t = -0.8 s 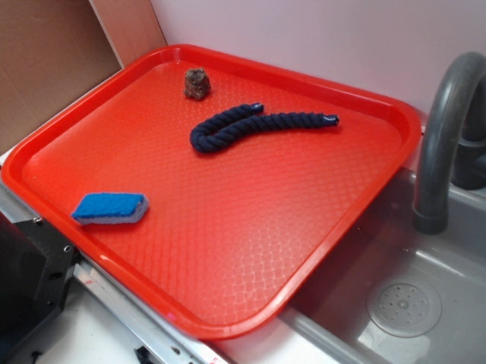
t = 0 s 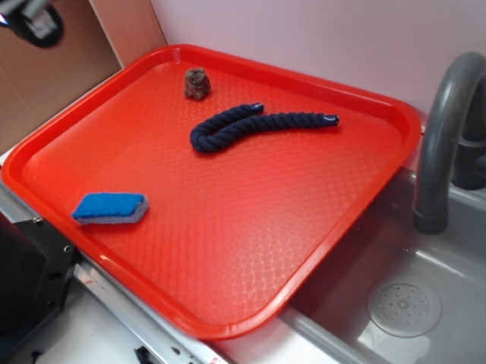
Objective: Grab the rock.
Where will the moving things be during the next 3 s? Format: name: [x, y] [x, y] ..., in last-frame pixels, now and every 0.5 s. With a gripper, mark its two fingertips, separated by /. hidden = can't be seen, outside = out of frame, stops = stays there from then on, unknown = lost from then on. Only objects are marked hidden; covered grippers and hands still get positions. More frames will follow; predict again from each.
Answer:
robot's right gripper: [25, 16]/[58, 31] [94, 40]/[128, 58] [133, 70]/[168, 86] [153, 63]/[191, 75] [170, 65]/[208, 76] [191, 87]/[224, 96] [185, 82]/[211, 89]

